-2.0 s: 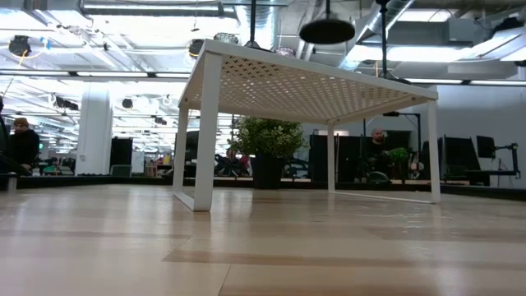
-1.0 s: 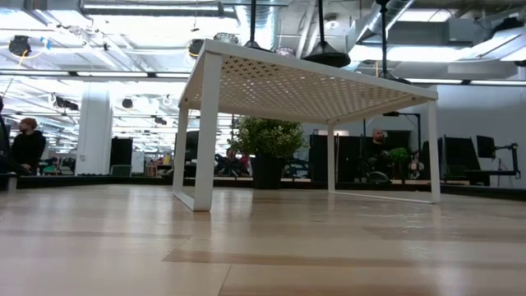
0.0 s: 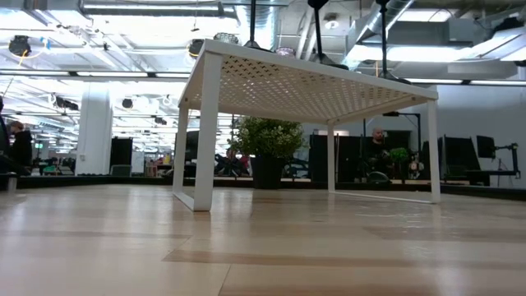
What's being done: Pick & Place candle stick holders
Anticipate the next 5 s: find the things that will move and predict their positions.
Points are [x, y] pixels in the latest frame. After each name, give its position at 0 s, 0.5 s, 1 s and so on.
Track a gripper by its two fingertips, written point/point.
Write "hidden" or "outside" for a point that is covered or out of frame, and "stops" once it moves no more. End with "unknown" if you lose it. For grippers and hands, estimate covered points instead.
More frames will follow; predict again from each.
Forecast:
right gripper: [311, 5]/[318, 8] [309, 9]/[317, 13] [307, 14]/[316, 17] [304, 11]/[320, 18] [302, 8]/[324, 19] outside outside outside outside outside outside

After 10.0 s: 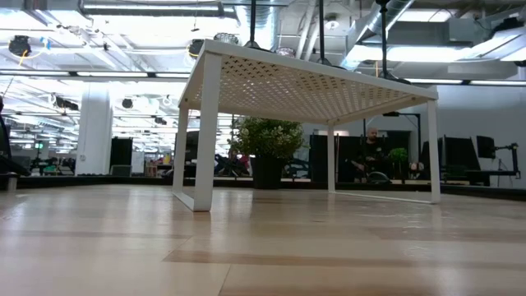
textured glass tealight holder: hidden [332, 38] [335, 56] [336, 65] [337, 67] [337, 68] [334, 69] stops
right gripper: outside [334, 35]/[340, 38] [337, 56]/[342, 61] [340, 65]/[345, 69] [342, 67]/[347, 70] [338, 66]/[343, 69] [331, 63]/[336, 66] [323, 61]/[329, 62] [317, 44]/[326, 50] [312, 21]/[324, 35] outside

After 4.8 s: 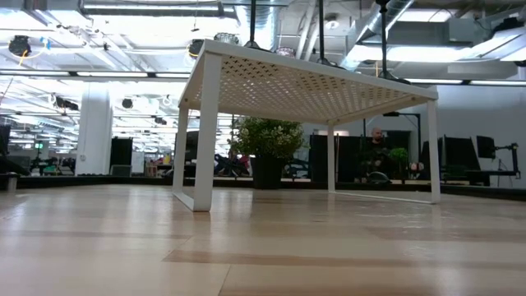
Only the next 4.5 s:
right gripper: outside outside outside [417, 28]/[419, 32] [406, 59]/[408, 63] [402, 72]/[404, 76] [398, 85]/[400, 89] stops
left gripper: outside outside outside outside [118, 20]/[119, 15] [111, 29]/[112, 24] [104, 39]/[105, 34] stops

